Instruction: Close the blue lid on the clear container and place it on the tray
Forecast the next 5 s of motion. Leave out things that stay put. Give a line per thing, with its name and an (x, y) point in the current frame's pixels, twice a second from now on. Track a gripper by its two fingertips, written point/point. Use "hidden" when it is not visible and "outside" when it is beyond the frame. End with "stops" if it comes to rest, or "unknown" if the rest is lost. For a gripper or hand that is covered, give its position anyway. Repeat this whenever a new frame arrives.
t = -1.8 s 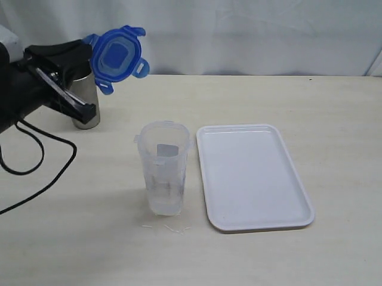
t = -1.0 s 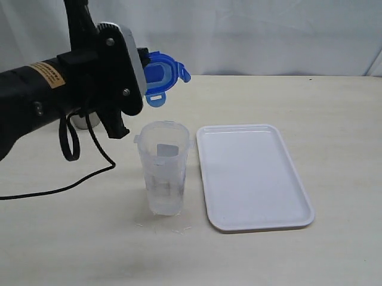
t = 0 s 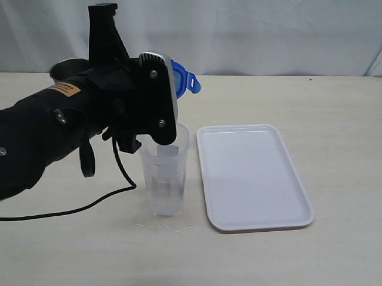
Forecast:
blue lid: (167, 81) (170, 93) (172, 98) (177, 100) (177, 103) (173, 108) (172, 112) (173, 113) (171, 113) (171, 107) (177, 110)
robot's left gripper: (157, 59)/(157, 61) (160, 73)/(161, 75) (166, 82)/(166, 84) (173, 82)/(173, 84) (172, 92)/(172, 94) (172, 98)/(172, 100) (179, 106)/(180, 108) (175, 109)/(176, 111) (174, 110)/(174, 112) (167, 96)/(168, 98) (176, 102)/(176, 104)

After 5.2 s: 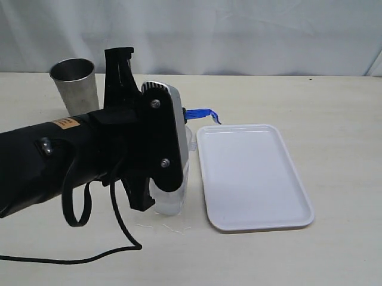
blue lid: (181, 116) (173, 128) (176, 135) (168, 136) (166, 137) stops
robot's left gripper: (181, 110)/(181, 112) (174, 132)/(174, 134) (176, 145)/(176, 147) (170, 148)/(171, 150) (166, 155)/(166, 157) (165, 154)/(165, 156) (165, 151)/(165, 158) (152, 127)/(159, 171) (106, 130)/(118, 147) (99, 97)/(99, 97) (52, 36)/(52, 36)

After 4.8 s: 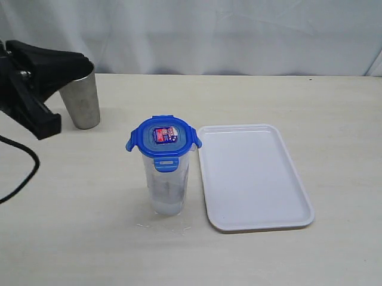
robot's left gripper: (81, 56)/(81, 56) outside (42, 64)/(42, 64) (119, 154)/(119, 154) (126, 163)/(126, 163) (126, 163)/(126, 163) (126, 163)/(126, 163) (127, 164)/(127, 164) (128, 165)/(128, 165) (129, 169)/(129, 169) (126, 171)/(126, 171)
robot's right gripper: outside outside outside outside outside outside outside (312, 70)/(315, 70) (294, 32)/(297, 30) (285, 78)/(287, 77) (248, 100)/(249, 98)

